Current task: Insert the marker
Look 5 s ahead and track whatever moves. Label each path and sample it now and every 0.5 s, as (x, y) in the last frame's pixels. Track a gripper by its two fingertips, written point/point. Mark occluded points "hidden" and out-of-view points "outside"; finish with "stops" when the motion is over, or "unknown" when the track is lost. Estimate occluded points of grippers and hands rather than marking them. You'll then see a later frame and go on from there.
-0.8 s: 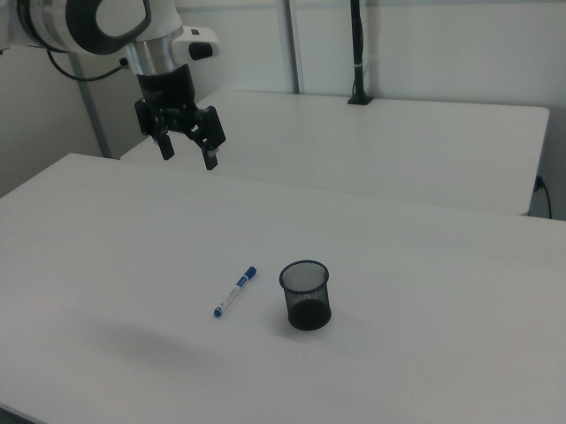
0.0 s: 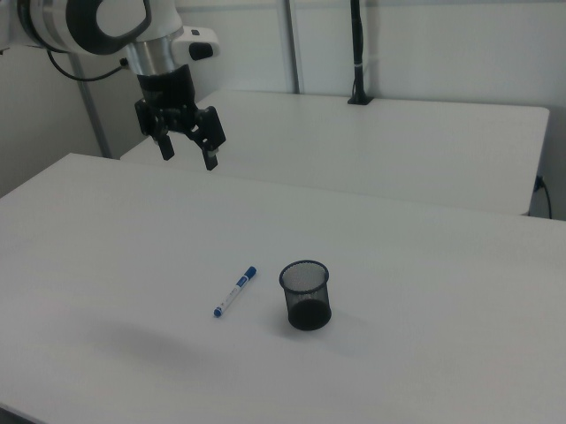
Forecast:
blue and white marker: (235, 291) (235, 291) (235, 291) (235, 292) (235, 292) (234, 292) (241, 256) (257, 219) (288, 211) (307, 234) (316, 257)
gripper: (212, 167)/(172, 158) (213, 169)/(171, 162) (239, 196)/(194, 196) (260, 241)/(222, 237) (262, 275)/(232, 268) (261, 283)/(240, 277) (257, 264)/(252, 262) (273, 191)/(268, 189) (307, 193)/(301, 190) (327, 214)/(321, 212) (332, 231)/(326, 229)

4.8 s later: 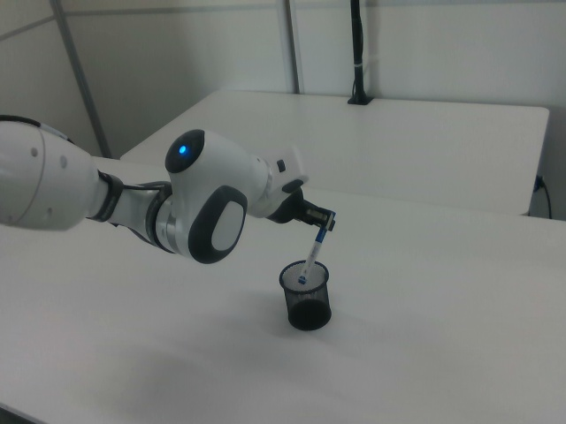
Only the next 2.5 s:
blue and white marker: (317, 247) (315, 270) (312, 289) stops
gripper: (332, 225)/(325, 223) (334, 232)/(326, 229) (344, 224)/(321, 216) (332, 206)/(300, 192) (270, 171)/(241, 156) (208, 169)/(179, 155)

